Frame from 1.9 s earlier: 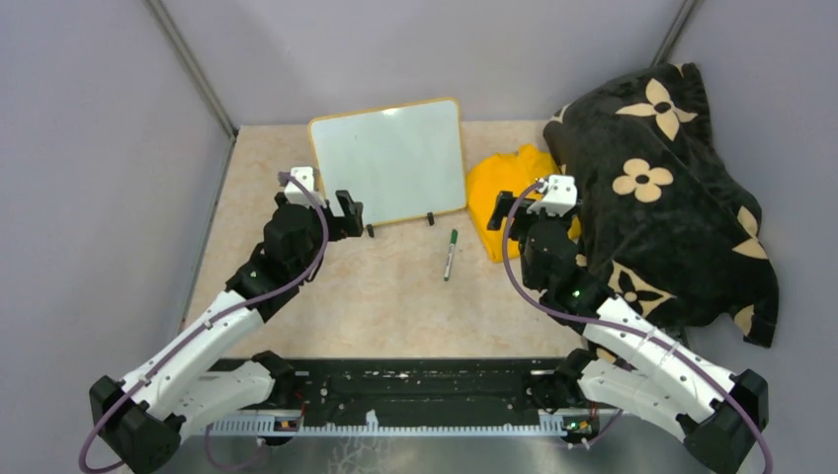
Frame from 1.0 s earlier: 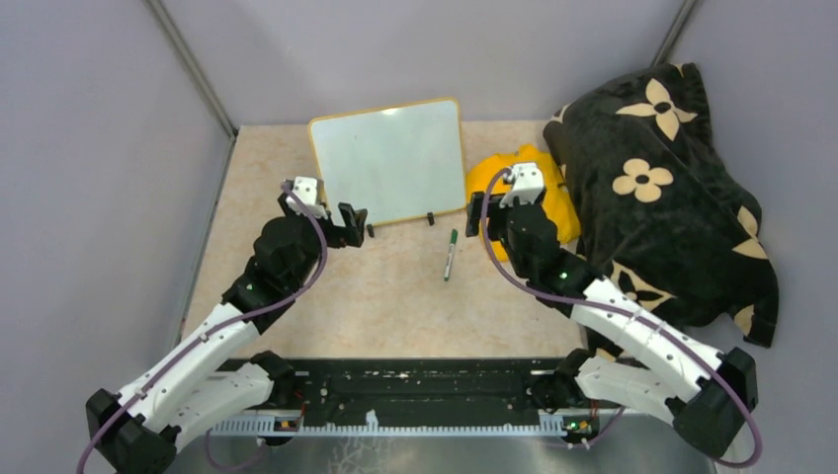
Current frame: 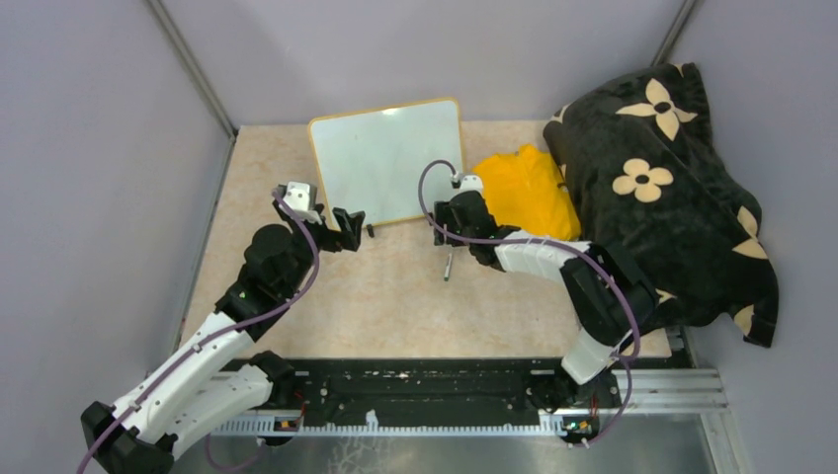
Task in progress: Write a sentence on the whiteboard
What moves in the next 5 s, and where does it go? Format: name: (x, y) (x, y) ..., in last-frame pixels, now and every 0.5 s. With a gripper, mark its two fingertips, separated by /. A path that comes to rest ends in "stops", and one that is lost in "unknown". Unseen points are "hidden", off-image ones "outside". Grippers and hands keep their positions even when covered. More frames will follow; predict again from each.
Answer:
yellow-framed whiteboard: (390, 162) (390, 162) (390, 162) (390, 162) (390, 166) (392, 184) (392, 198) stops
robot's right gripper: (435, 231)/(459, 229) (425, 227)/(447, 223) (425, 223)/(440, 220) (427, 220)/(435, 219) (428, 224)/(431, 224) (432, 244)/(435, 243) (430, 259)/(434, 258) (423, 269)/(444, 264) (440, 263)/(462, 261) (452, 270)/(463, 269) (461, 275)/(463, 275)

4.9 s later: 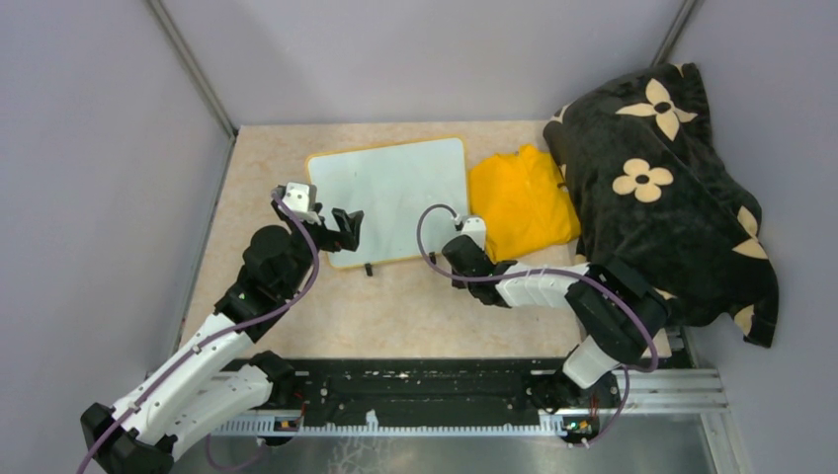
white marker pen: hidden hidden (474, 291) (474, 291) (473, 293) (462, 285) (438, 265) (419, 251) (417, 254) (416, 259) (413, 266)
green marker cap: hidden (466, 263) (466, 267) (466, 269) (465, 269) (454, 260) (430, 238) (411, 222) (409, 225) (408, 229) (405, 235)
robot's left gripper: (323, 204)/(361, 212) (325, 205)/(363, 212) (327, 205)/(364, 213) (327, 205)/(365, 214) (328, 205)/(365, 214) (330, 206)/(367, 214) (376, 214)/(400, 226) (409, 229)/(419, 238) (415, 226)/(418, 231) (418, 233)/(418, 233) (413, 237)/(413, 237)
robot's right gripper: (457, 272)/(461, 271) (475, 295)/(477, 294) (474, 298)/(491, 296) (471, 294)/(483, 292) (470, 289)/(473, 288) (460, 282)/(461, 282) (427, 257)/(428, 256) (417, 250)/(418, 249) (415, 254)/(416, 253) (409, 261)/(418, 250) (399, 258)/(403, 253)

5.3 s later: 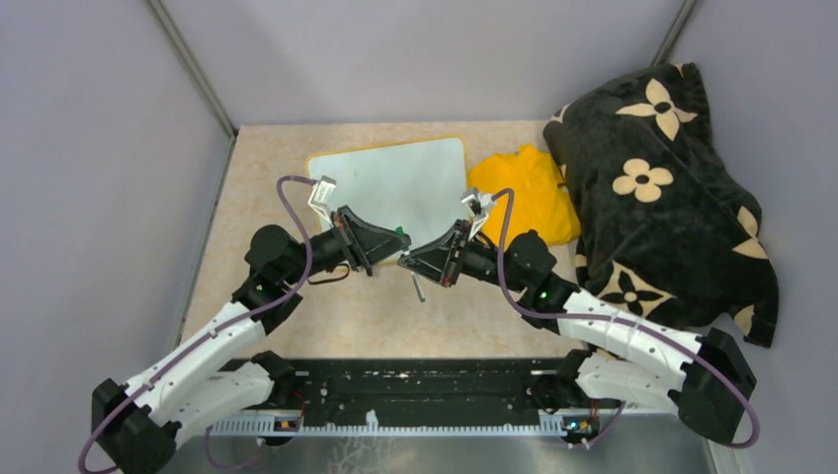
white marker pen: (412, 268) (434, 270) (458, 272) (478, 274) (482, 275) (483, 276) (482, 277) (480, 278) (449, 280) (432, 283) (432, 283)
green marker cap: (401, 237) (398, 244) (395, 250) (393, 255) hidden (408, 304) stops
robot's left gripper: (408, 236)/(408, 236) (407, 237)/(407, 237) (389, 209)/(389, 209) (401, 273)/(401, 273) (411, 302)/(411, 302) (407, 303)/(410, 304) (406, 304)/(414, 306) (393, 279)/(416, 284) (395, 234)/(417, 260) (413, 246)/(423, 271) (423, 260)/(426, 275)
robot's right gripper: (400, 257)/(401, 256) (406, 259)/(406, 258) (429, 265)/(430, 264) (473, 261)/(474, 261) (477, 262)/(479, 262) (478, 264)/(480, 264) (478, 264)/(480, 264) (474, 267)/(476, 266) (436, 270)/(437, 269) (418, 276)/(418, 274) (416, 274)/(417, 273)

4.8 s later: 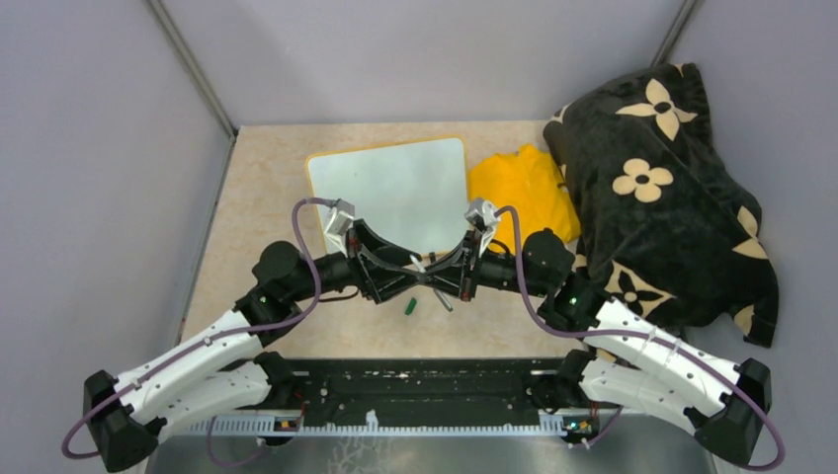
white marker pen: (432, 283) (432, 284) (433, 285) (428, 277) (420, 268) (415, 264) (412, 265) (412, 260) (412, 241) (409, 227) (409, 223)
robot's left gripper: (421, 257)/(425, 274) (426, 264)/(426, 272) (428, 266)/(428, 268) (424, 262)/(424, 263) (408, 246)/(408, 247) (405, 245)/(405, 245) (404, 246)/(404, 250) (407, 249)/(407, 249) (387, 215)/(387, 215) (383, 205)/(383, 205) (387, 205)/(387, 205)
robot's right gripper: (416, 275)/(417, 273) (417, 276)/(418, 275) (418, 278)/(419, 276) (418, 284)/(422, 270) (419, 273)/(424, 262) (415, 271)/(417, 268) (415, 274)/(415, 273) (413, 277)/(415, 271) (408, 243)/(414, 231) (399, 226)/(403, 220) (401, 223)/(404, 219)

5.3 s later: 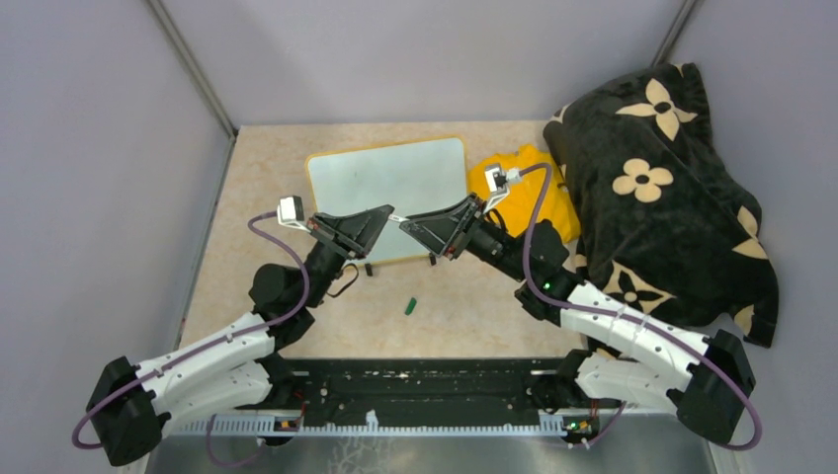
white marker pen: (410, 223) (410, 223) (410, 222) (410, 221) (434, 227) (457, 233) stops
robot's left gripper: (390, 206)/(390, 206) (390, 206)/(390, 206) (391, 205)/(391, 205) (390, 205)/(390, 205) (381, 215)/(377, 211) (321, 203)/(359, 205) (310, 203)/(346, 200) (312, 217)/(345, 210) (323, 221)/(354, 218) (352, 258)/(372, 256) (362, 278)/(380, 276)
robot's right gripper: (402, 221)/(405, 217) (403, 219)/(405, 216) (402, 217)/(403, 216) (402, 216)/(403, 215) (414, 217)/(416, 216) (454, 231)/(456, 230) (452, 233)/(454, 231) (448, 229)/(451, 228) (443, 228)/(446, 227) (444, 232)/(447, 230) (450, 232)/(453, 231)

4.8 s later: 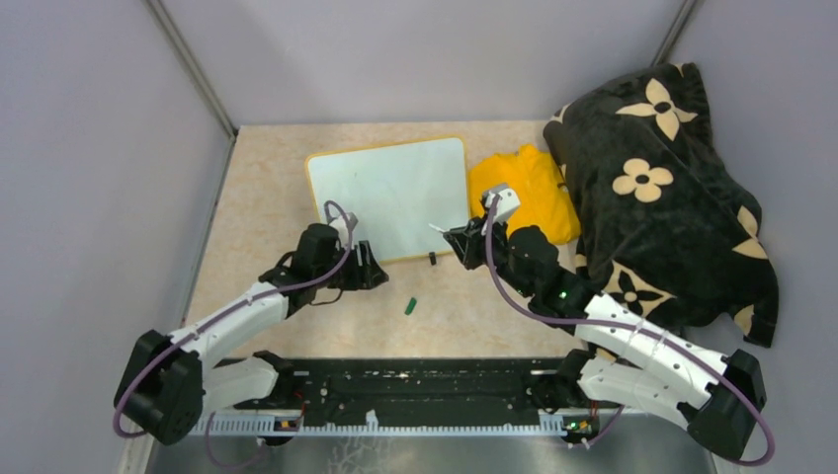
yellow-framed whiteboard: (392, 203) (392, 203) (392, 203) (396, 204) (406, 208) (411, 212) stops
robot's left gripper: (368, 276)/(386, 275) (360, 280)/(379, 278) (367, 271)/(381, 269) (371, 272)/(376, 271) (383, 276)/(387, 276) (387, 280)/(391, 279) (376, 281)/(403, 278) (321, 232)/(355, 226) (315, 195)/(336, 188) (327, 204)/(345, 205) (346, 218)/(352, 222)

